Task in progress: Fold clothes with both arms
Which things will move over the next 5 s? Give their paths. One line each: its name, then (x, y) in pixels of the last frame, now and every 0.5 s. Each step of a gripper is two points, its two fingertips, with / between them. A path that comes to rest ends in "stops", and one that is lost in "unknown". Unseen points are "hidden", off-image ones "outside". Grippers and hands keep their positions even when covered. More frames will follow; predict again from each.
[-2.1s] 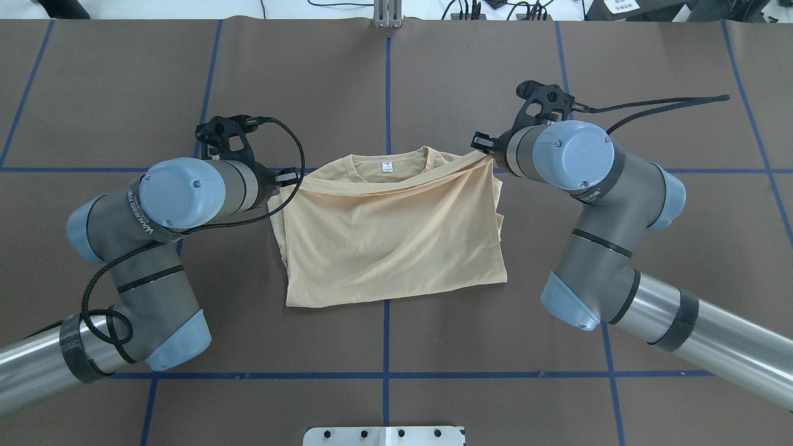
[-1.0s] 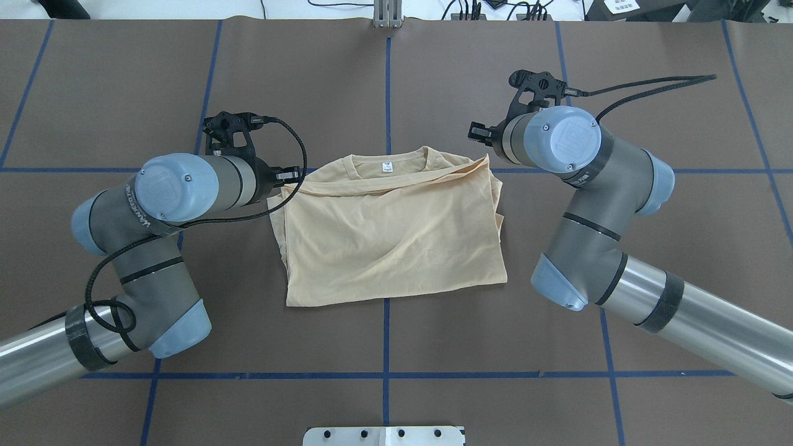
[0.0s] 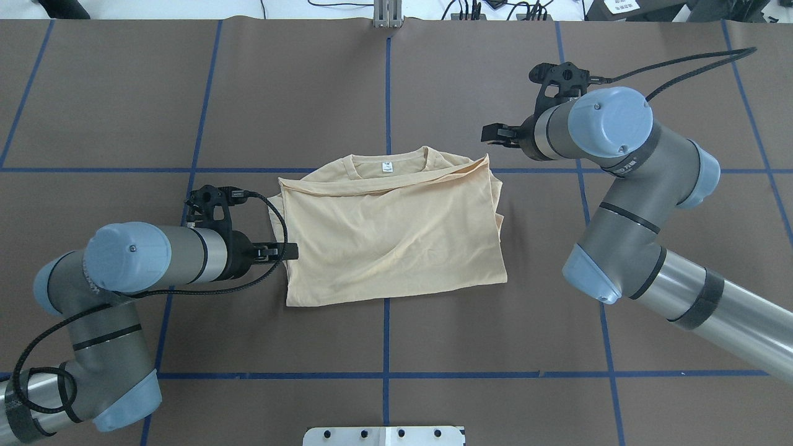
cream T-shirt: (392, 230) (392, 230) (392, 230) (392, 230) (392, 230) (364, 227) (343, 213) (338, 196) (324, 171) (307, 151) (306, 150)
robot's left gripper: (265, 265)/(301, 263) (282, 288)/(307, 287) (289, 296)/(309, 296) (294, 296)/(305, 296) (283, 295)/(284, 295) (240, 234)/(240, 234) (240, 139)/(240, 140) (276, 92)/(276, 92) (238, 58)/(239, 58) (203, 47)/(226, 54) (180, 45)/(221, 59)
robot's right gripper: (490, 140)/(535, 146) (491, 140)/(535, 146) (490, 138)/(535, 145) (490, 138)/(535, 145) (489, 139)/(534, 146) (488, 139)/(532, 145) (485, 139)/(529, 145) (484, 139)/(528, 146) (480, 142)/(525, 148) (465, 139)/(510, 146) (392, 122)/(434, 136)

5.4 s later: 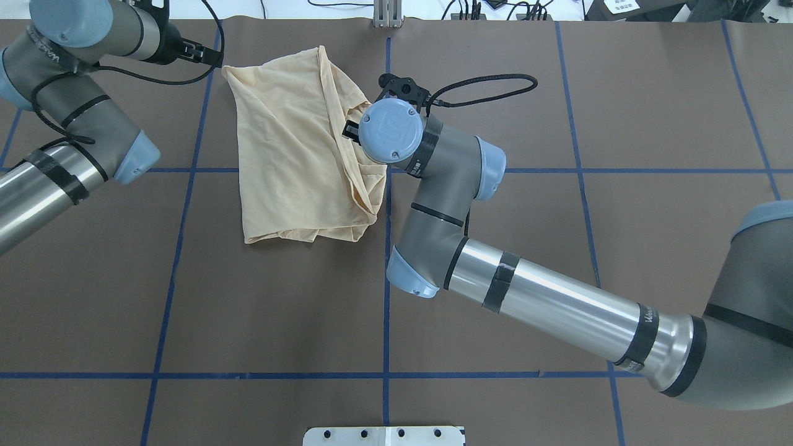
cream T-shirt: (305, 149) (305, 149) (305, 149) (306, 150) (312, 156) (350, 188) (372, 209) stops
robot's right gripper: (361, 139)/(400, 155) (363, 156)/(392, 167) (367, 159)/(389, 167) (378, 163)/(378, 163) (394, 174)/(394, 174) (425, 217)/(425, 217) (453, 252)/(453, 252) (420, 245)/(442, 247) (386, 239)/(433, 242) (399, 246)/(434, 247) (414, 248)/(423, 248)

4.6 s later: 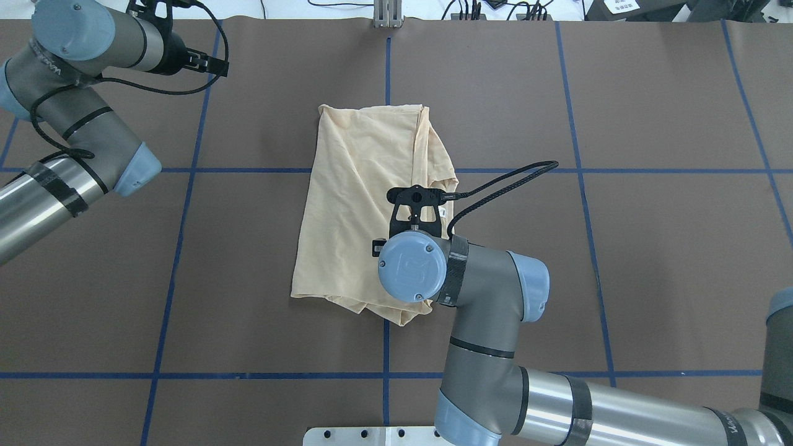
robot's left gripper: (185, 57)/(226, 70) (185, 57)/(226, 70) (186, 58)/(227, 70) (187, 58)/(228, 70) (208, 87)/(247, 92) (251, 183)/(290, 182) (290, 276)/(329, 272) (302, 303)/(337, 301) (312, 305)/(335, 303) (314, 305)/(330, 304) (323, 303)/(324, 303)
robot's right gripper: (402, 246)/(432, 247) (415, 248)/(422, 248) (442, 252)/(442, 252) (462, 256)/(466, 256) (439, 231)/(482, 232) (487, 237)/(536, 237) (515, 243)/(562, 243) (515, 242)/(562, 241) (515, 242)/(562, 241) (513, 242)/(561, 241) (490, 236)/(536, 241)

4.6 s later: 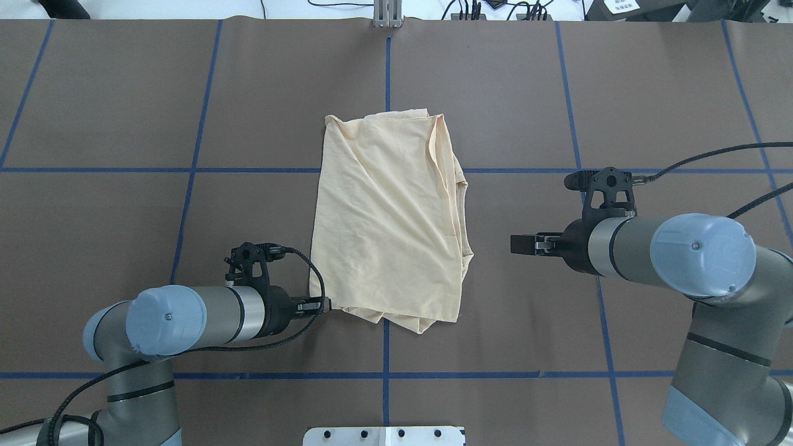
cream T-shirt: (389, 221) (389, 221) (389, 221) (389, 221) (389, 221) (389, 221) (389, 221) (388, 221) (388, 253) (388, 274) (392, 243)
robot's left gripper: (316, 305)/(329, 304) (323, 303)/(324, 303) (325, 303)/(325, 303) (325, 303)/(325, 303) (325, 303)/(325, 303) (325, 303)/(326, 303) (325, 303)/(326, 303) (327, 302)/(327, 302) (313, 316)/(314, 316) (319, 337)/(320, 337) (327, 278)/(328, 278)
robot's right gripper: (512, 241)/(559, 241) (483, 237)/(530, 243) (440, 251)/(484, 264) (439, 257)/(479, 269) (439, 262)/(475, 272) (440, 264)/(470, 273) (450, 267)/(451, 267) (447, 266)/(449, 266) (452, 292)/(454, 293) (458, 300)/(459, 300) (455, 246)/(456, 246)

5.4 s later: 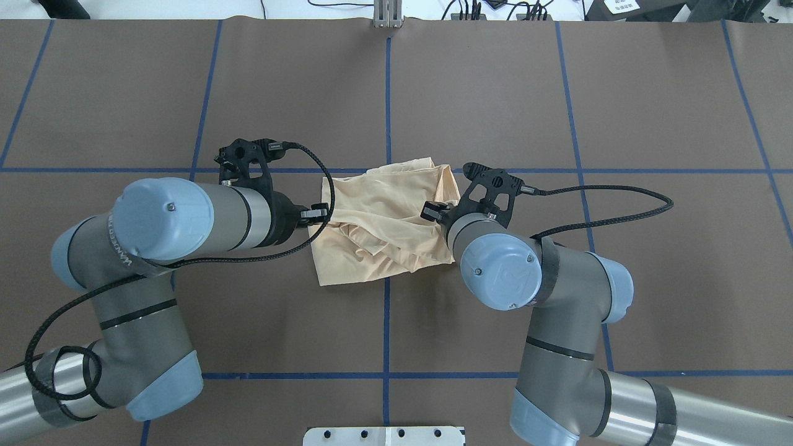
cream T-shirt: (385, 224) (384, 214) (387, 211) (389, 208) (392, 206) stops
robot's left gripper: (318, 219)/(319, 219) (317, 184)/(318, 184) (322, 167)/(327, 167) (285, 141)/(320, 143) (256, 133)/(298, 139) (255, 133)/(297, 139) (255, 133)/(297, 139) (256, 133)/(298, 139) (257, 132)/(299, 138) (250, 134)/(293, 140) (169, 123)/(217, 138)
robot's right gripper: (449, 210)/(450, 211) (439, 181)/(441, 181) (433, 156)/(444, 160) (396, 141)/(439, 155) (382, 183)/(424, 193) (385, 209)/(408, 213) (402, 191)/(402, 191) (428, 145)/(428, 145) (420, 128)/(428, 129) (407, 108)/(447, 114) (513, 113)/(564, 111)

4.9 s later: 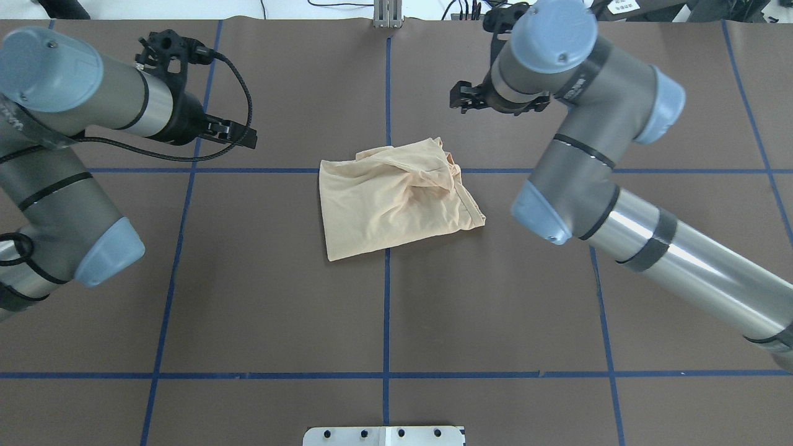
robot's left gripper: (203, 130)/(249, 141) (37, 91)/(88, 119) outside outside outside outside outside outside stops
robot's right gripper: (470, 109)/(519, 111) (644, 128)/(697, 118) outside outside outside outside stops

